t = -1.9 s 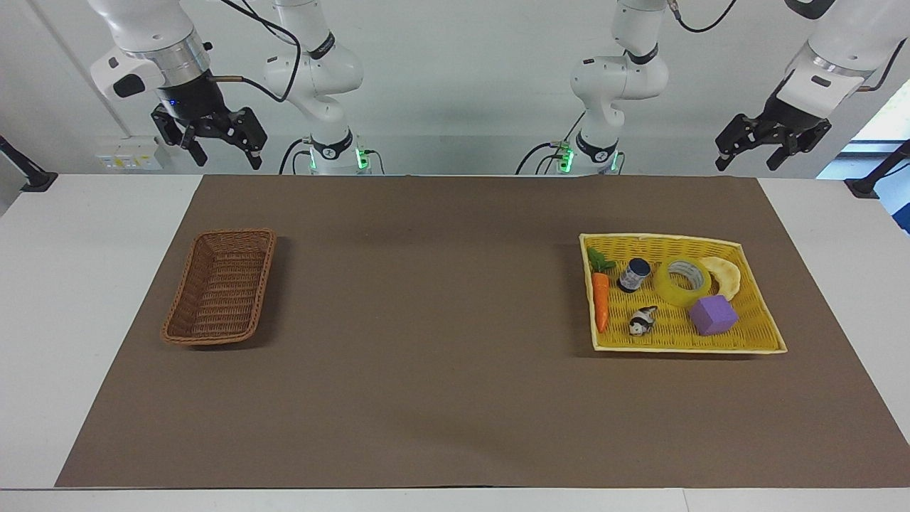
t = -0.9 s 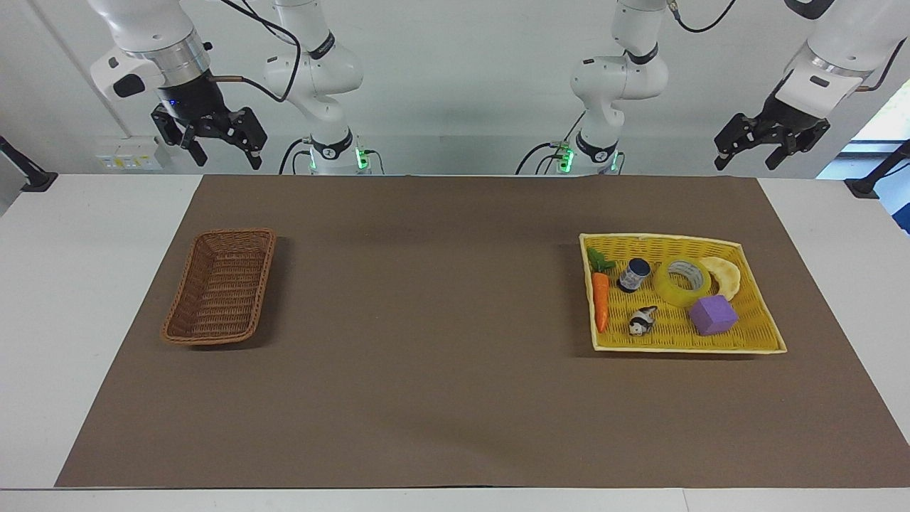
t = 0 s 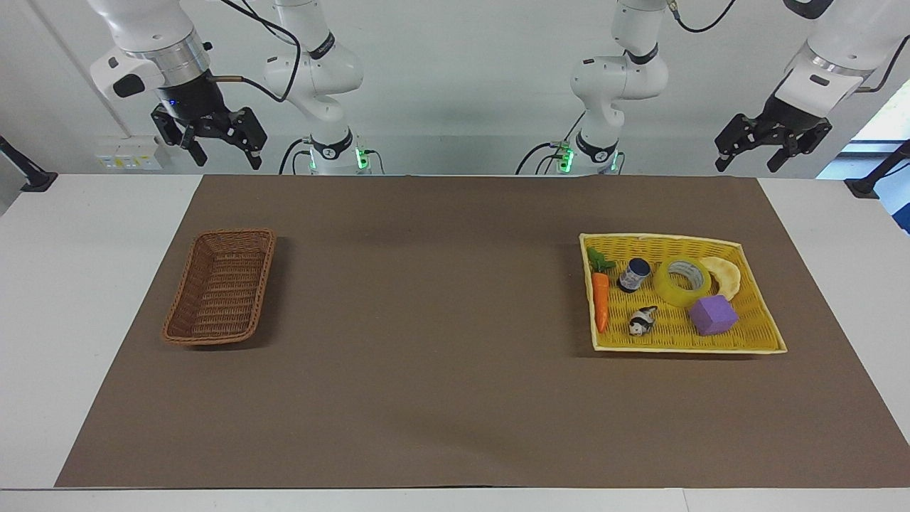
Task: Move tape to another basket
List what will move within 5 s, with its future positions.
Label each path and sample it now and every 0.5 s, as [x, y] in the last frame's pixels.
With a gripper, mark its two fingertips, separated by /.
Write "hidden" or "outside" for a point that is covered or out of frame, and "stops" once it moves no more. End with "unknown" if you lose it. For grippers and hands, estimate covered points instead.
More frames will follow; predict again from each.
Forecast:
yellow tape roll: [681, 282] [681, 282] [681, 282] [681, 282] [681, 282] [681, 282] [681, 282] [681, 282] [681, 282] [686, 279] [707, 260]
robot's left gripper: [722, 168]/[771, 168] [726, 170]/[774, 173] [732, 201]/[778, 205] [728, 232]/[771, 235] [707, 257]/[746, 260] [695, 267]/[733, 269] [692, 273]/[725, 275] [690, 278]/[720, 279] [689, 282]/[708, 283] [697, 280]/[706, 280] [718, 266]/[727, 266]

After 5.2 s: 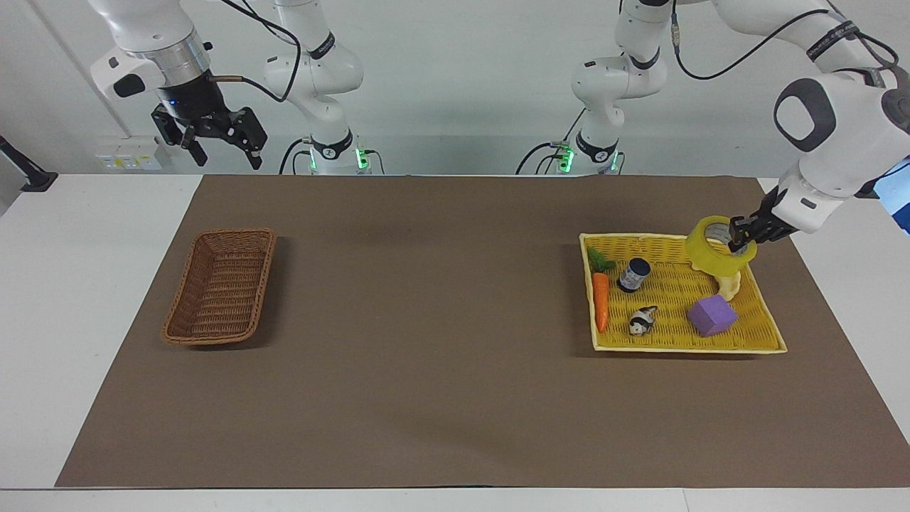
yellow tape roll: [721, 246] [687, 239] [617, 237] [546, 223] [485, 208] [457, 213] [432, 223] [417, 224] [405, 216] [396, 211] [385, 210]
robot's left gripper: [733, 250]/[743, 249] [707, 241]/[717, 240] [633, 240]/[642, 238] [559, 231]/[568, 229] [500, 207]/[510, 205] [470, 215]/[479, 214] [447, 225]/[456, 224] [432, 228]/[441, 226] [417, 218]/[427, 217] [410, 213]/[420, 213] [399, 212]/[417, 211]
robot's right gripper: [205, 162]/[256, 165] [205, 162]/[256, 165] [198, 162]/[250, 165] [205, 167]/[257, 168] [289, 202]/[336, 193] [353, 217]/[395, 203] [362, 218]/[402, 204] [362, 219]/[400, 204] [359, 223]/[395, 206] [372, 220]/[388, 212] [372, 218]/[376, 217]

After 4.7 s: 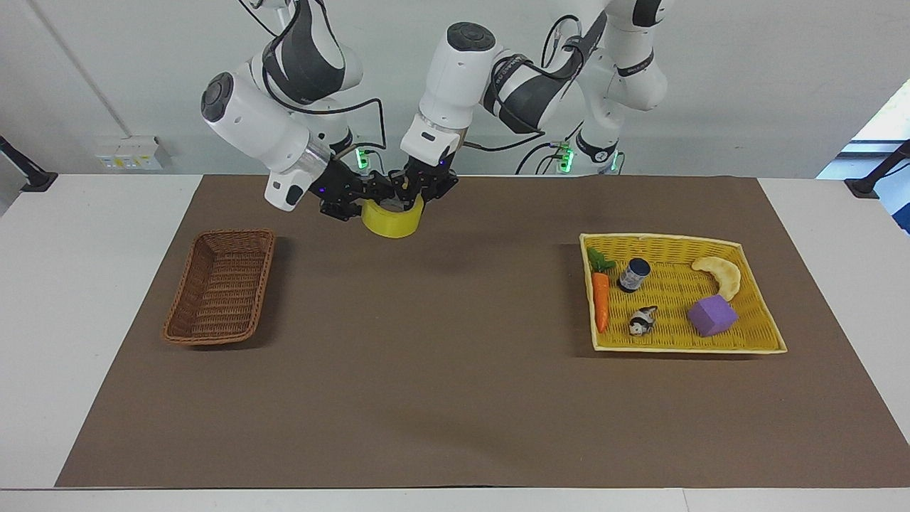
yellow tape roll: [392, 210] [378, 211] [332, 219] [277, 239] [234, 267] [220, 279] [220, 283] stops
robot's left gripper: [406, 213]/[416, 212] [393, 200]/[427, 201] [438, 200]/[478, 197] [529, 242]/[567, 232] [636, 259]/[677, 256] [683, 244]/[729, 249] [697, 201]/[747, 205] [697, 183]/[748, 187] stops
robot's right gripper: [375, 218]/[384, 213] [368, 220]/[369, 219] [350, 222]/[351, 222] [259, 242]/[260, 242] [223, 278]/[224, 278] [210, 283]/[211, 283] [207, 285]/[215, 285] [185, 285]/[220, 283] [190, 277]/[230, 276] [228, 229]/[274, 228] [220, 175]/[270, 171]

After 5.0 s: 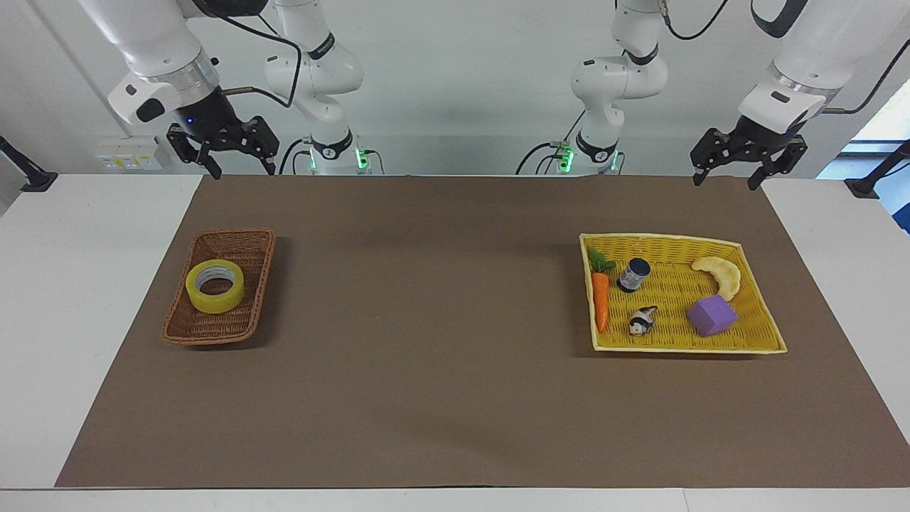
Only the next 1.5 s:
robot's right gripper: [220, 174]/[270, 171] [202, 156]/[255, 150] [190, 157]/[245, 153] [187, 157]/[242, 152]

